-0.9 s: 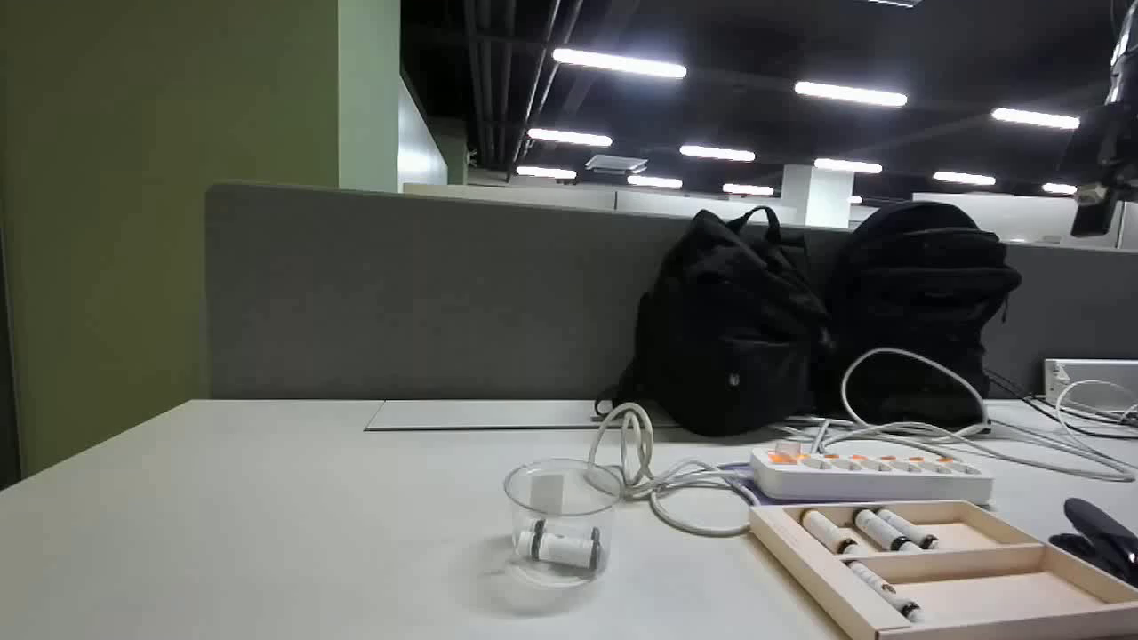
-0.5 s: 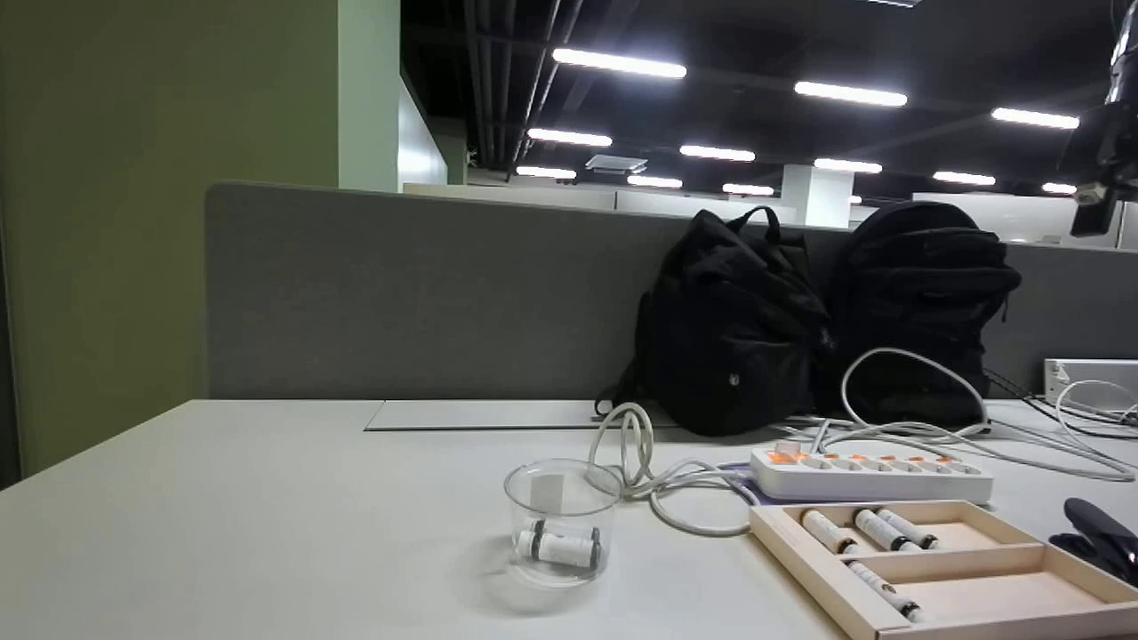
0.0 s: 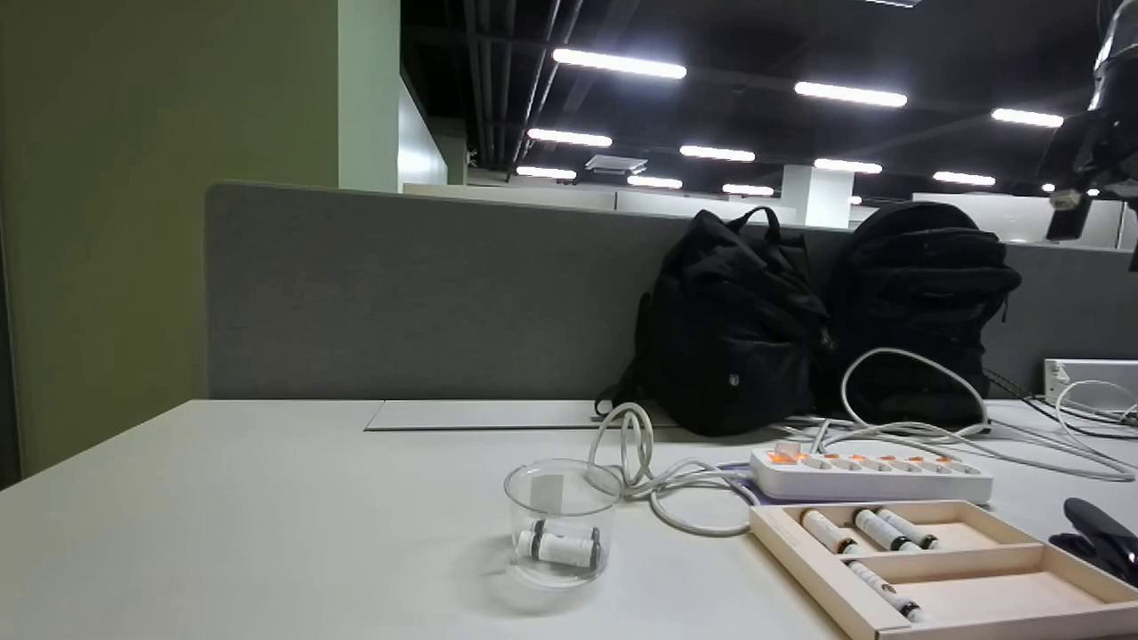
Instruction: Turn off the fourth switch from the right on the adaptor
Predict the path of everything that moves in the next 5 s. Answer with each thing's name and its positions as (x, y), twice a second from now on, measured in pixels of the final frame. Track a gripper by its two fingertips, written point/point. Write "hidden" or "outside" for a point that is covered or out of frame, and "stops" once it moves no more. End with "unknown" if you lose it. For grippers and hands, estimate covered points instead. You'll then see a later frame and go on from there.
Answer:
gripper: outside/(1067, 239) (982, 294)/(924, 282) (917, 344)/(888, 343) (907, 372)/(907, 372) (907, 370)/(906, 370) (864, 393)/(863, 393) (854, 437)/(854, 437) (860, 448)/(860, 448) stops

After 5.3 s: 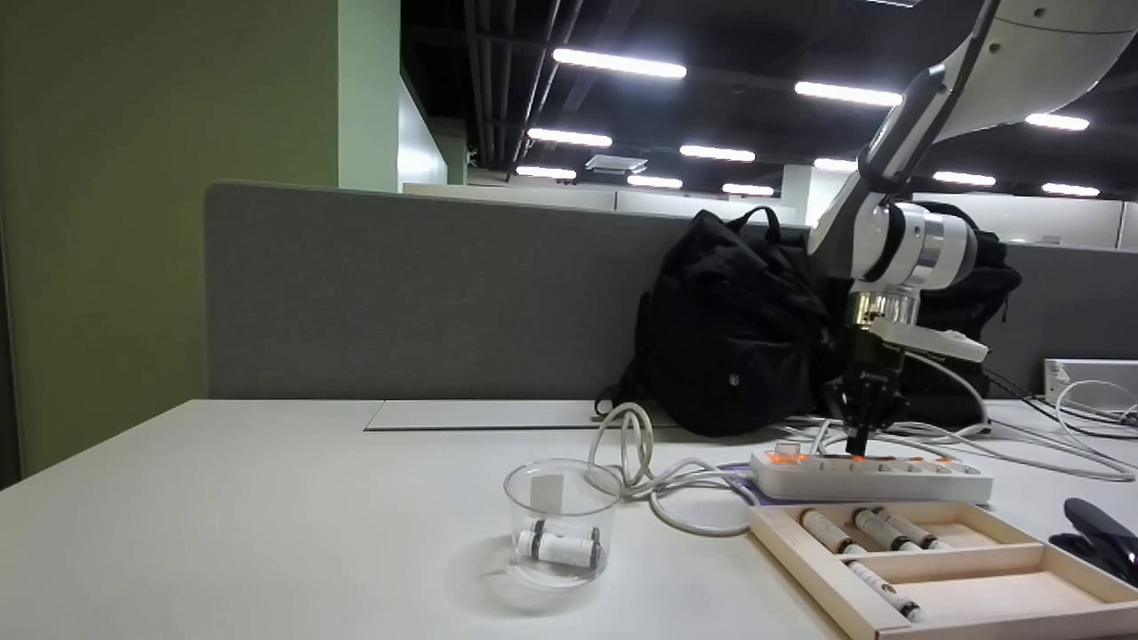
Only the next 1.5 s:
gripper: (856, 453)/(856, 453) (855, 453)/(854, 453) (853, 453)/(853, 453) (839, 401)/(837, 402)

